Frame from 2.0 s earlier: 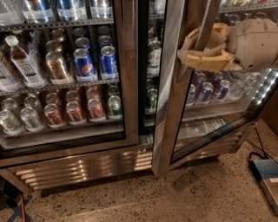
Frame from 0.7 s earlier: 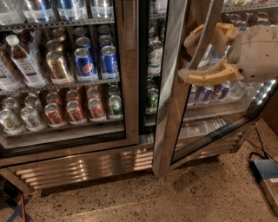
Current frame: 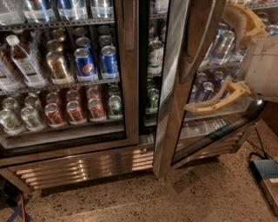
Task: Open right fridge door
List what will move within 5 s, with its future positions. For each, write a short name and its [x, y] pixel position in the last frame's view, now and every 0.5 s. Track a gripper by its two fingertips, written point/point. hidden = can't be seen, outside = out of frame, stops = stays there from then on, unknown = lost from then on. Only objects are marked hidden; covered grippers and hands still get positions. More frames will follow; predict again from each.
yellow two-finger gripper: [184, 108]/[213, 8] [186, 107]/[223, 2] [189, 101]/[237, 0] [191, 93]/[254, 0] [194, 84]/[270, 0] [195, 82]/[275, 0] [194, 90]/[271, 7] [193, 106]/[267, 21] [196, 127]/[266, 42] [200, 137]/[260, 48] [205, 146]/[246, 53]

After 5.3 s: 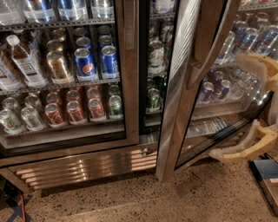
yellow two-finger gripper: [210, 154]/[236, 58] [218, 173]/[227, 69] [216, 187]/[213, 76] [189, 183]/[195, 75] [164, 171]/[179, 67] [142, 156]/[167, 56] [126, 138]/[157, 45] [120, 131]/[154, 43] [116, 123]/[156, 41] [114, 117]/[159, 40] [115, 114]/[160, 41]

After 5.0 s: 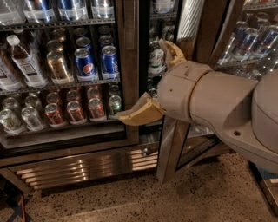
steel-framed glass fridge door: [219, 77] [221, 78] [222, 78] [223, 79] [223, 80] [224, 81] [225, 82] [227, 84] [231, 88] [237, 97] [247, 115]
yellow two-finger gripper: [115, 114]/[160, 41] [116, 114]/[164, 44] [117, 114]/[166, 45] [117, 115]/[168, 47] [117, 115]/[170, 49] [118, 116]/[172, 52] [118, 118]/[173, 54] [121, 121]/[177, 59] [125, 125]/[183, 63] [130, 129]/[191, 66] [138, 134]/[207, 69]

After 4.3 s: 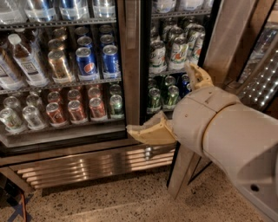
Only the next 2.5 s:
steel-framed glass fridge door: [234, 91] [243, 109] [253, 127] [258, 141] [263, 155] [266, 165]
yellow two-finger gripper: [127, 127]/[186, 65] [136, 132]/[202, 68] [144, 137]/[217, 71] [162, 138]/[231, 73] [179, 139]/[246, 76] [191, 139]/[255, 78]

